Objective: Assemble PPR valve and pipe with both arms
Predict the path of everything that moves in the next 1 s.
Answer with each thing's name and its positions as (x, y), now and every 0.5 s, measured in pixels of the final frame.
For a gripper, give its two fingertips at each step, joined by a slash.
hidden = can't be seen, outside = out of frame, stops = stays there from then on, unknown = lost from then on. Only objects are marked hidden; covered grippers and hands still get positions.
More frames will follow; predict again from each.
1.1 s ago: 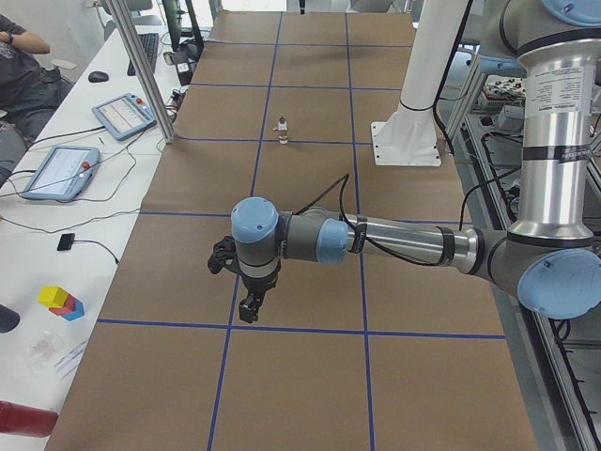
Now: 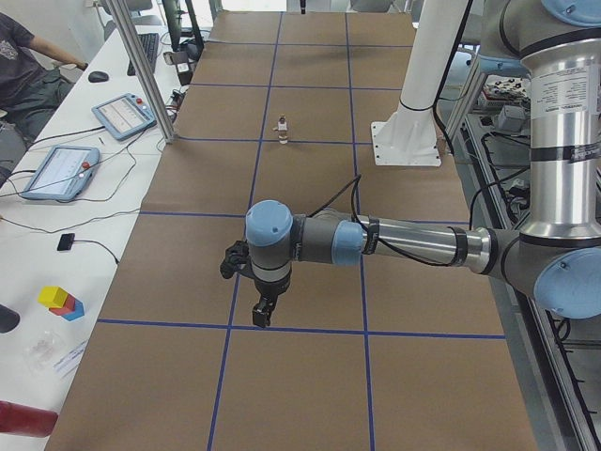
robot's left gripper: (266, 323)/(281, 292) (274, 330)/(287, 297) (276, 329)/(288, 296)

